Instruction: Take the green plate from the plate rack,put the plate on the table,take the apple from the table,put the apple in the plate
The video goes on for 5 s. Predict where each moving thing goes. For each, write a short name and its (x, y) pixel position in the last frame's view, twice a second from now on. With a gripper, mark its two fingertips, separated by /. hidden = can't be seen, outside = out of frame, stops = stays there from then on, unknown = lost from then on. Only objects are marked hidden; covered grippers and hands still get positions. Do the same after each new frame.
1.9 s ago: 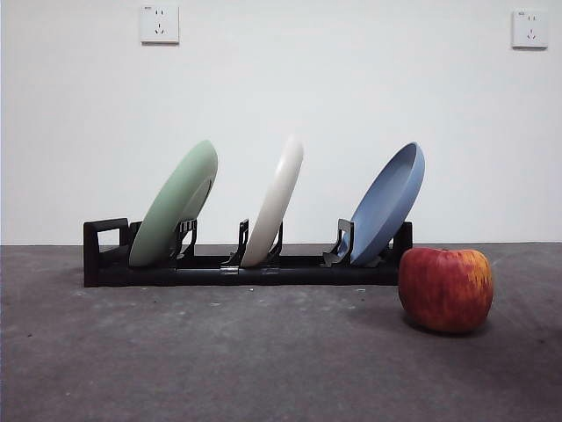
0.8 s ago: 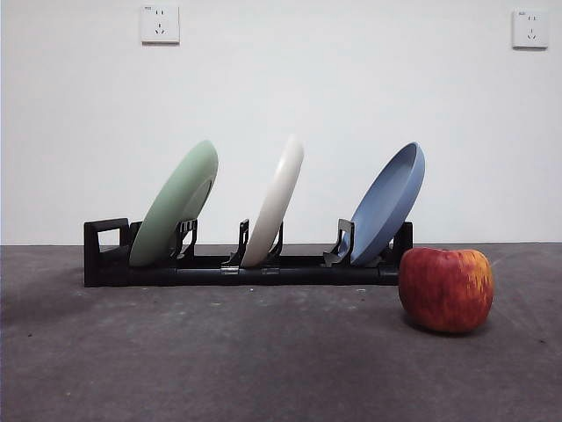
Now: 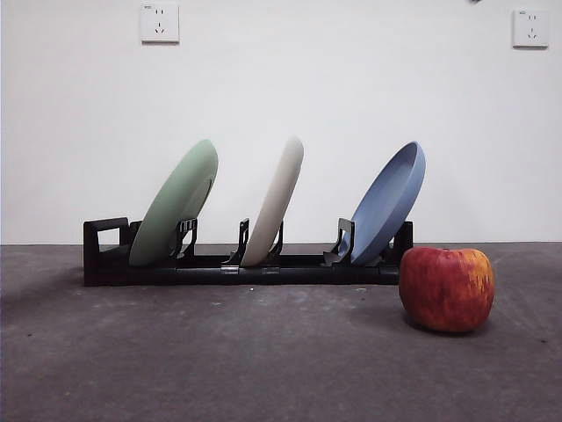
green plate: (174, 203) (174, 203) (174, 203) (174, 203) (180, 199) hidden hidden (88, 138) (193, 304) (207, 316) (210, 318)
left gripper: outside (125, 47)/(168, 14) (170, 98)/(214, 82) (183, 157)/(224, 148) (213, 148)/(220, 149) outside outside (162, 100)/(170, 100) (275, 309)/(281, 313) (281, 322)/(322, 346) outside
right gripper: outside (409, 0)/(472, 39) (410, 0)/(473, 35) (410, 0)/(473, 35) (414, 0)/(479, 37) (414, 0)/(481, 38) (419, 2)/(492, 42) (424, 5)/(500, 46) (426, 6)/(501, 47) (427, 8)/(504, 47) (444, 18)/(527, 51)

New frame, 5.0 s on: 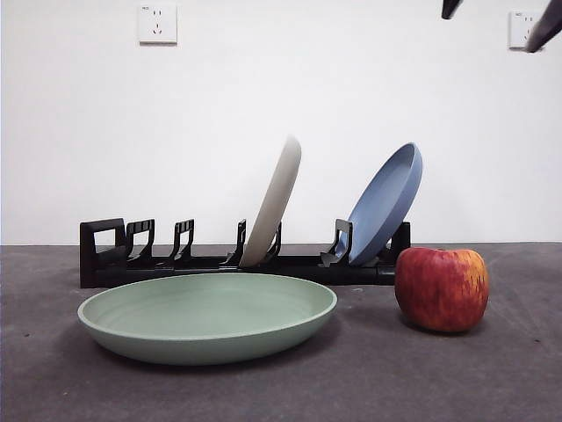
red apple: (446, 290) (446, 290) (446, 290) (446, 290) (448, 290) (344, 138) (249, 170) (234, 259) (234, 274) (235, 276) (232, 284)
right gripper: (445, 18)/(528, 51) outside (435, 150)/(546, 190) (389, 235)/(490, 238) (398, 279)/(487, 264) (302, 123)/(381, 141) (206, 159)/(289, 172) (190, 253)/(275, 248) (191, 270)/(276, 261) (191, 271)/(277, 262) (188, 279)/(273, 269)

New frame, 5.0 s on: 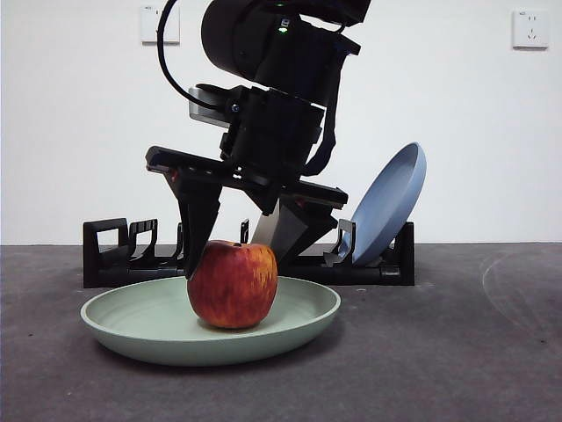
right gripper: (188, 280)/(273, 269) (177, 290)/(281, 293) (182, 183)/(284, 196) (230, 81)/(326, 104) outside outside outside outside outside outside outside

